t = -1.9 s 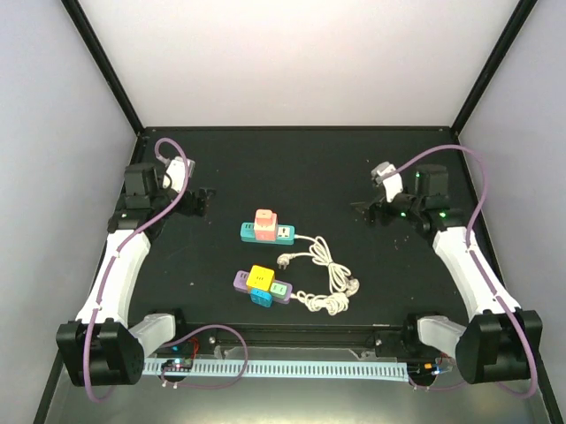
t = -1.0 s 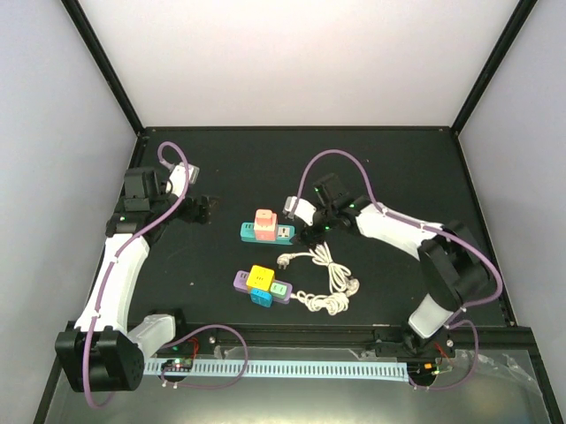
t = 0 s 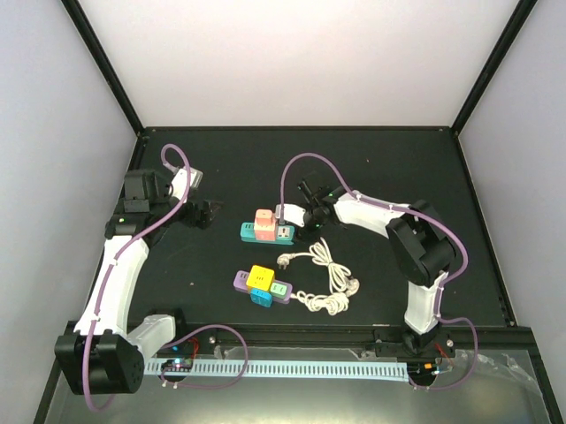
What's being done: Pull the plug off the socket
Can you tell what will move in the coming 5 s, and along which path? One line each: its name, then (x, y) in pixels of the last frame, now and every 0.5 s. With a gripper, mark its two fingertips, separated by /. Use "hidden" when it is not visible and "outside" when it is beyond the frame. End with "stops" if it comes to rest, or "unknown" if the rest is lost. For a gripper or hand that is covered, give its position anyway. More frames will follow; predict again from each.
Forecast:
teal power strip: (267, 234) (274, 232) (303, 224) (315, 222) (316, 222) (311, 223) (300, 228) (294, 233) stops
small pink plug: (264, 216) (271, 216) (302, 208) (315, 205) (316, 204) (310, 205) (300, 212) (293, 217) stops
pink cube adapter: (265, 227) (272, 225) (303, 218) (315, 215) (316, 215) (310, 216) (300, 221) (293, 226) stops
left gripper: (221, 207)/(223, 202) (222, 208)/(224, 202) (225, 210)/(226, 206) (237, 225)/(239, 219) (244, 227)/(247, 221) (248, 227)/(251, 221) (252, 231)/(256, 225) (260, 235)/(263, 229) (274, 238)/(274, 230) (288, 237)/(284, 225) (292, 231)/(288, 216)
right gripper: (299, 240)/(294, 230) (316, 237)/(314, 229) (344, 232)/(342, 224) (355, 230)/(353, 222) (336, 224)/(336, 216) (316, 220)/(317, 212) (305, 226)/(306, 217) (297, 232)/(298, 223) (294, 237)/(296, 227) stops

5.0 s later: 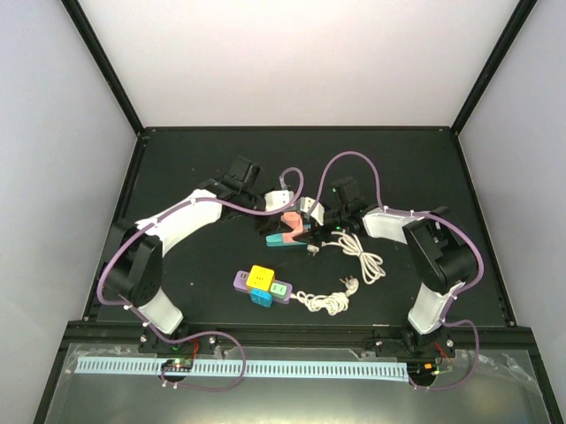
teal power strip: (293, 235) (292, 235) (291, 235) (290, 235) (290, 235) (287, 237) (283, 237) stops
small pink plug: (293, 219) (292, 219) (292, 219) (292, 220) (291, 219) (288, 220) (286, 221) (284, 221) (284, 220) (279, 216) (273, 212)
left gripper: (292, 231)/(288, 216) (293, 230)/(289, 215) (294, 229)/(291, 215) (293, 230)/(291, 215) (292, 229)/(290, 216) (289, 230)/(288, 216) (287, 230)/(286, 216) (285, 230)/(284, 216) (286, 230)/(284, 216) (280, 225)/(279, 211) (273, 220)/(273, 206)
right gripper: (293, 238)/(297, 228) (292, 237)/(296, 227) (291, 237)/(296, 227) (289, 239)/(295, 228) (288, 239)/(295, 228) (286, 241)/(292, 230) (283, 241)/(289, 230) (280, 240)/(287, 229) (281, 239)/(287, 228) (285, 236)/(291, 227) (290, 234)/(294, 226)

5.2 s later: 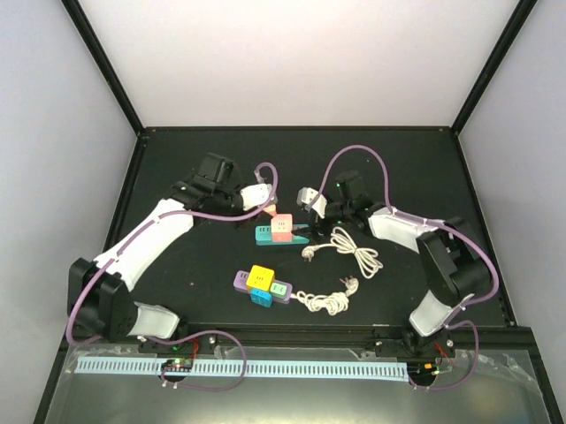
small pink plug: (270, 209) (219, 186) (180, 193) (159, 202) (161, 208) (167, 203) (167, 203) (167, 203) hidden hidden hidden
left gripper: (270, 217)/(270, 204) (219, 194)/(221, 180) (176, 199)/(187, 192) (155, 204)/(166, 205) (157, 209)/(167, 210) (162, 211)/(175, 205) (160, 197)/(174, 194) (166, 185)/(180, 178) (204, 204)/(218, 194) (247, 227)/(256, 215) (271, 234)/(271, 217)
right gripper: (292, 232)/(296, 225) (306, 221)/(297, 211) (323, 224)/(310, 209) (314, 233)/(306, 223) (310, 235)/(305, 228) (309, 236)/(305, 230) (309, 236)/(305, 230) (308, 235)/(304, 229) (304, 232)/(298, 224) (305, 226)/(298, 218) (309, 222)/(303, 215)

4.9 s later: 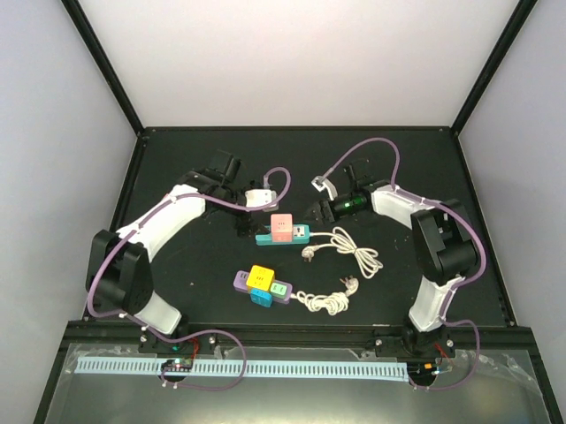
left gripper: (270, 232)/(270, 217) (278, 238)/(277, 218) stops
right gripper: (310, 221)/(304, 214) (306, 225)/(300, 220) (303, 228)/(297, 222) (298, 230)/(294, 224) (297, 231)/(293, 224) (297, 231)/(293, 224) (296, 228)/(292, 222) (295, 229)/(291, 223) (295, 234)/(291, 228) (292, 240)/(288, 235) (291, 240)/(287, 235)

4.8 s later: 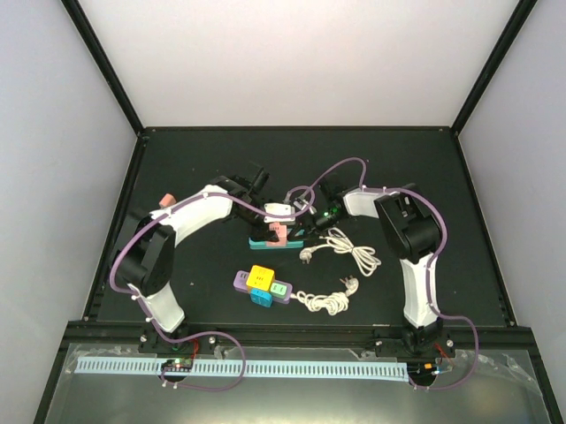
pink cube adapter: (277, 233) (280, 226) (276, 212) (233, 206) (184, 206) (175, 210) (179, 214) (183, 212) (189, 208) stops
left gripper: (279, 239)/(279, 223) (282, 233)/(281, 217) (277, 218)/(276, 201) (236, 211)/(233, 196) (185, 213)/(190, 197) (177, 215)/(178, 200) (180, 219)/(184, 203) (184, 218)/(187, 201) (190, 216)/(192, 197) (192, 200)/(204, 185) (198, 201)/(213, 184)
right gripper: (291, 240)/(287, 235) (291, 240)/(287, 235) (288, 240)/(284, 235) (291, 232)/(286, 226) (295, 225)/(289, 219) (299, 229)/(294, 222) (301, 230)/(295, 224) (302, 231)/(297, 224) (302, 229)/(297, 223) (303, 225)/(296, 218) (292, 235)/(287, 226)

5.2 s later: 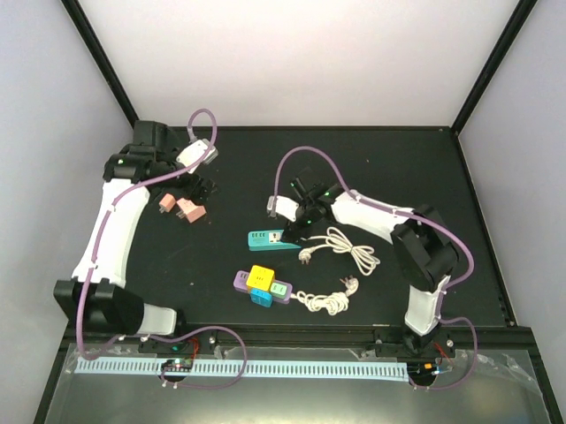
teal power strip: (275, 240) (275, 239) (288, 232) (320, 221) (363, 210) (398, 202) (409, 201) stops
left gripper: (203, 204)/(218, 186) (207, 208)/(224, 188) (210, 210)/(229, 191) (214, 211)/(233, 194) (218, 213)/(236, 196) (225, 224)/(241, 211) (237, 246)/(247, 238) (233, 273)/(243, 265) (231, 289)/(239, 276) stops
right gripper: (286, 243)/(281, 231) (287, 247)/(284, 230) (303, 243)/(303, 224) (336, 234)/(340, 216) (380, 227)/(387, 210) (412, 220)/(422, 204) (418, 217)/(428, 201) (378, 234)/(376, 223) (325, 276)/(312, 266) (298, 304)/(293, 285) (288, 311)/(288, 288)

